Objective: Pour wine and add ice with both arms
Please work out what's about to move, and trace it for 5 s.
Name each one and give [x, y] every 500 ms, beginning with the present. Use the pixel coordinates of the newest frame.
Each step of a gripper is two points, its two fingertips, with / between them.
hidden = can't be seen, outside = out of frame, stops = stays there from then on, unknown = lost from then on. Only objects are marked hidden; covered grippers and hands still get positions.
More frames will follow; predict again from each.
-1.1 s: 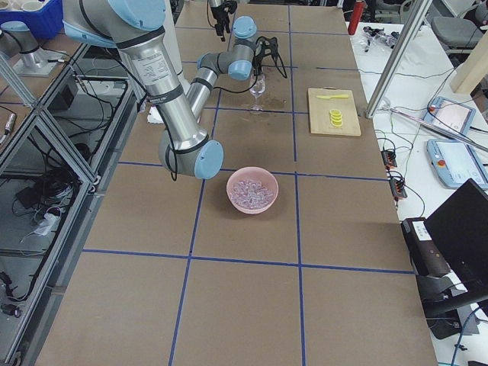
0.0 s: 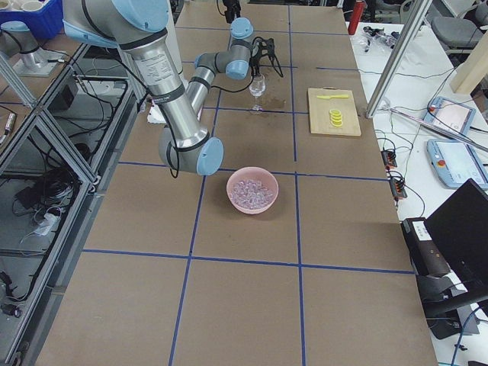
robot's left gripper: [238, 23]/[232, 30] [242, 17]/[236, 25] [253, 6]/[246, 14] outside/[263, 3] outside/[273, 2] outside outside outside outside stops
robot's right gripper: [257, 68]/[257, 75] [256, 63]/[256, 77] [255, 58]/[255, 76] [267, 70]/[266, 86] [275, 96]/[276, 111] [282, 127]/[288, 141] [287, 164]/[295, 183] [290, 192]/[298, 215] [287, 212]/[292, 238] [281, 236]/[285, 263] [284, 236]/[287, 263]

